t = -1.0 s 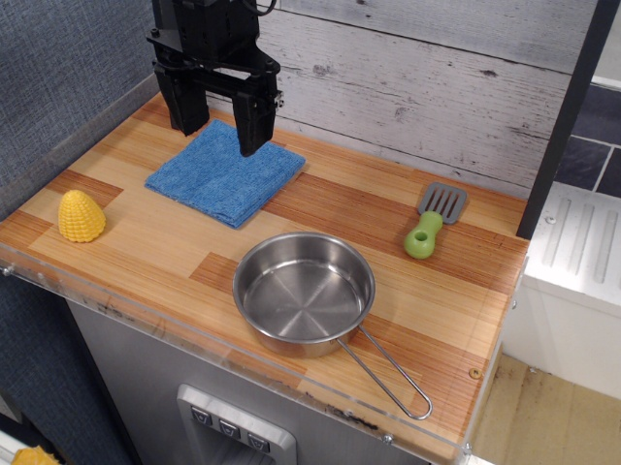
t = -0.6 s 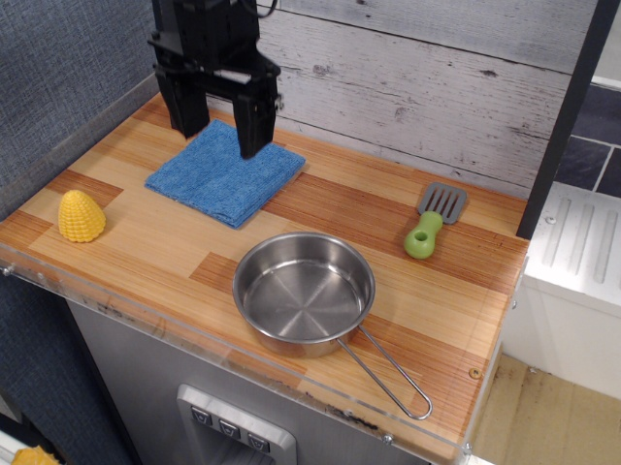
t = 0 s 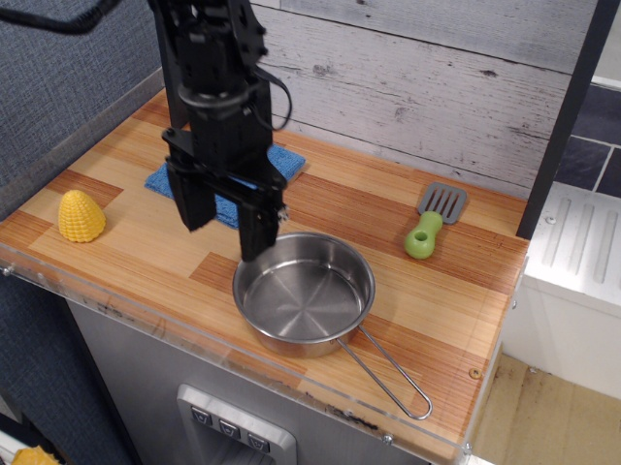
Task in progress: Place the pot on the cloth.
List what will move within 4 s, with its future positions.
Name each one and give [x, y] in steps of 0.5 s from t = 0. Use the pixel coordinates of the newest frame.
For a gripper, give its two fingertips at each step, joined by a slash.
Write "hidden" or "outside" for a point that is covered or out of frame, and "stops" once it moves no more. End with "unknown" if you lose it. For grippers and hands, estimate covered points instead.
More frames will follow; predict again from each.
steel pot with wire handle: [307, 297] [308, 299] [314, 304] [327, 288] [327, 175] [248, 148] [231, 151] [224, 161] [221, 165]
black robot gripper: [196, 228]/[252, 259] [228, 259]/[277, 290] [247, 271]/[273, 290] [259, 250]/[270, 258] [259, 146]/[269, 152] [185, 125]/[194, 130] [170, 129]/[180, 134] [168, 129]/[199, 135] [192, 76]/[260, 95]

